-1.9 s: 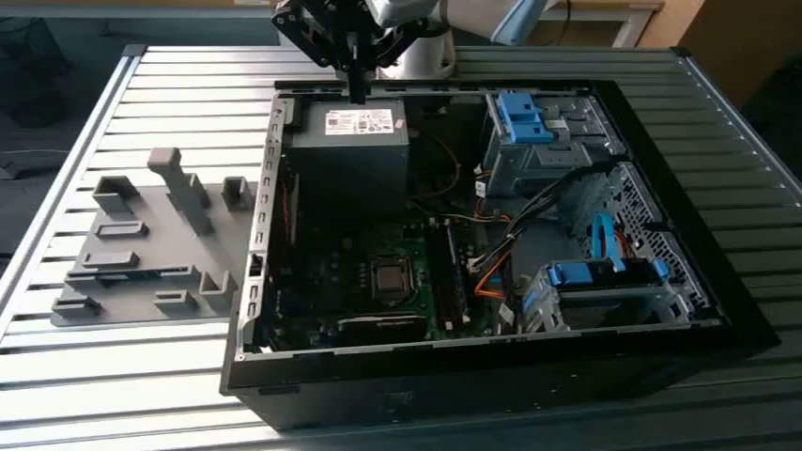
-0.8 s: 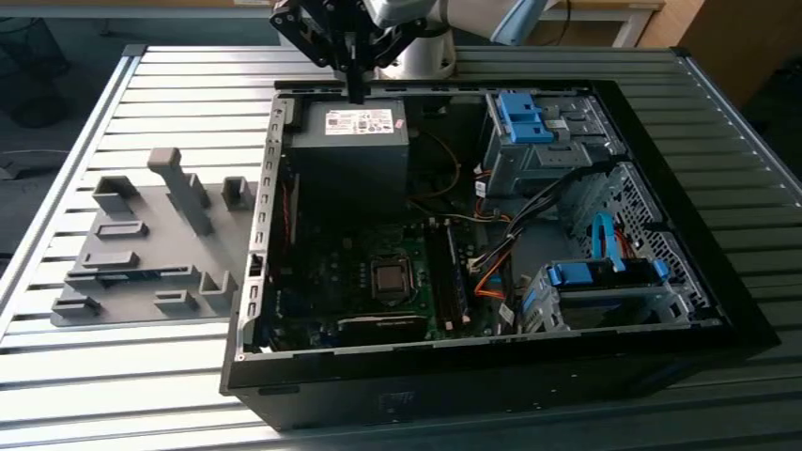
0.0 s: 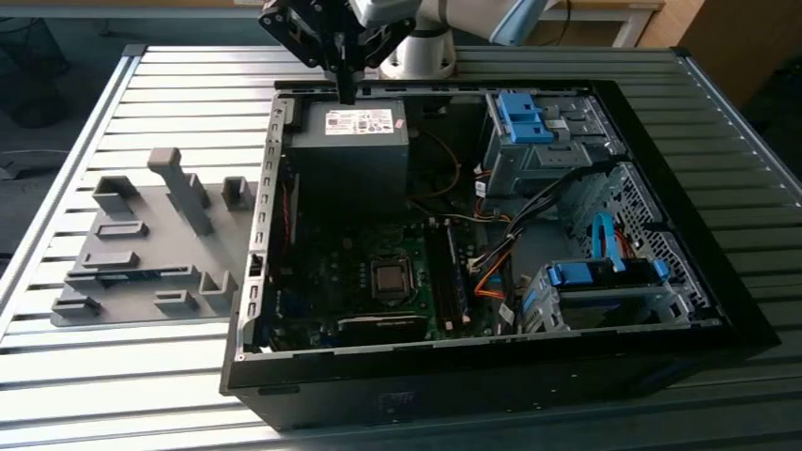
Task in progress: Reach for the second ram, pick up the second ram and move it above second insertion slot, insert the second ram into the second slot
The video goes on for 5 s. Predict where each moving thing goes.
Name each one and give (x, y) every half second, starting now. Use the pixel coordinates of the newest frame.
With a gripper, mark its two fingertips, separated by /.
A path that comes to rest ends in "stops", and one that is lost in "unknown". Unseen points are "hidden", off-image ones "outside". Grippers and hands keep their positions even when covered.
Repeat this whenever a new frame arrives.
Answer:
gripper: (348, 107)/(348, 107) (341, 108)/(341, 108) (335, 108)/(335, 108) (330, 109)/(330, 109) (326, 109)/(325, 109) (323, 110)/(322, 110) (320, 110)/(319, 110) (317, 110)/(317, 110) (315, 110)/(314, 110) stops

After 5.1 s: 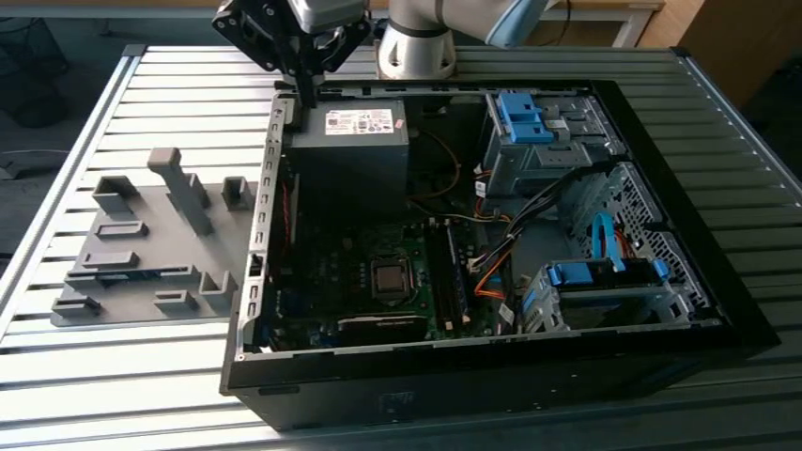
gripper: (310, 111)/(310, 111) (308, 111)/(307, 111) (306, 112)/(306, 112) (304, 112)/(303, 112) (302, 112)/(301, 112) (299, 113)/(299, 113) (297, 113)/(296, 113) (295, 113)/(294, 113) (292, 113)/(292, 113) stops

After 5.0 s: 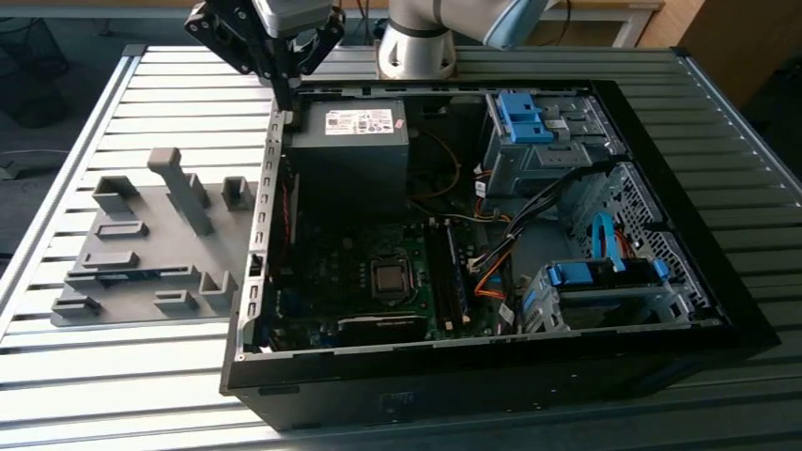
gripper: (288, 114)/(288, 114) (286, 114)/(286, 114) (284, 115)/(284, 115) (282, 115)/(282, 115) (280, 115)/(279, 115) (278, 116)/(277, 116) (275, 116)/(275, 116) stops

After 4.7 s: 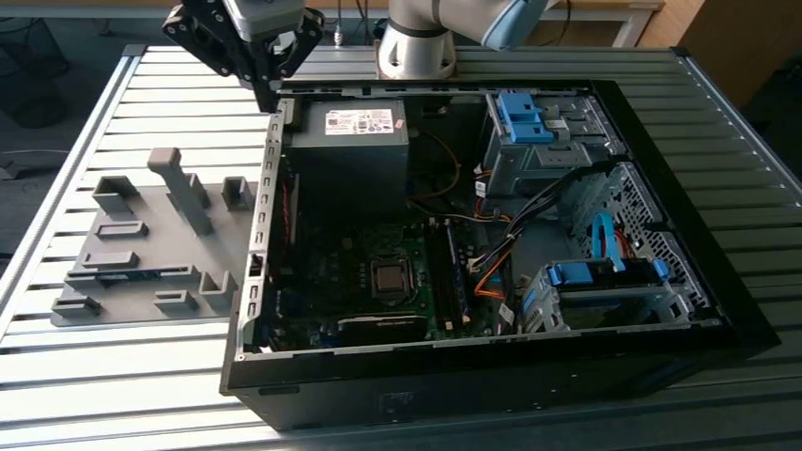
gripper: (270, 116)/(269, 116) (269, 116)/(268, 116) (266, 116)/(265, 116) (263, 117)/(262, 117) (260, 117)/(260, 117) (258, 117)/(257, 117) (256, 117)/(255, 117) (253, 117)/(253, 117) (251, 117)/(251, 117) stops

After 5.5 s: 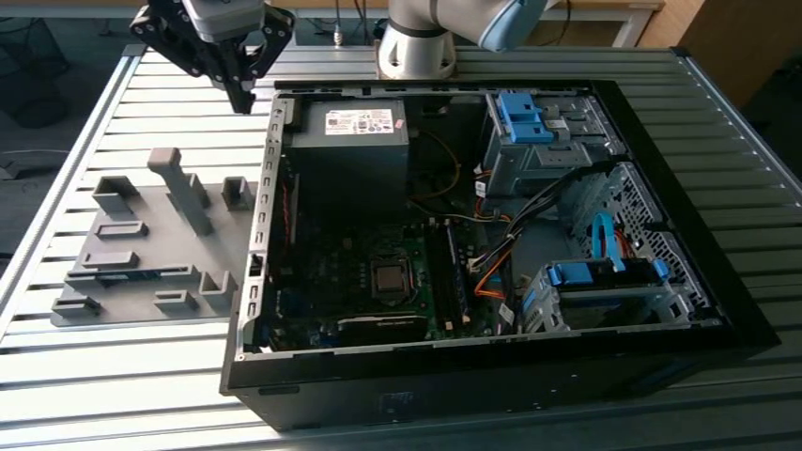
gripper: (245, 117)/(244, 117) (243, 117)/(242, 117) (241, 117)/(240, 117) (238, 117)/(238, 117) (236, 118)/(235, 118) (232, 118)/(231, 118) (227, 119)/(226, 119) (220, 126)/(219, 126) (207, 130)/(207, 130) (197, 135)/(196, 135) (185, 144)/(185, 144)

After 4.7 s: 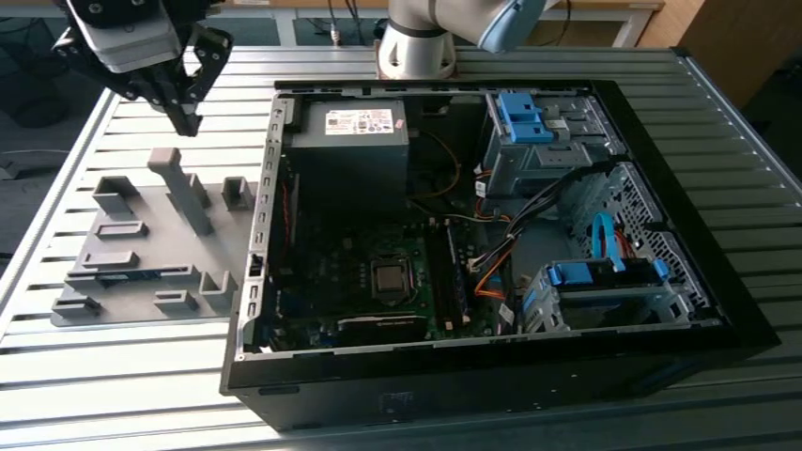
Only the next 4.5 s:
gripper: (193, 139)/(193, 139) (178, 146)/(178, 146) (154, 150)/(154, 150) (130, 154)/(129, 154) (116, 162)/(115, 162) (104, 169)/(103, 169) (89, 175)/(88, 175) (70, 180)/(69, 180) (58, 181)/(57, 181) (57, 181)/(56, 181)

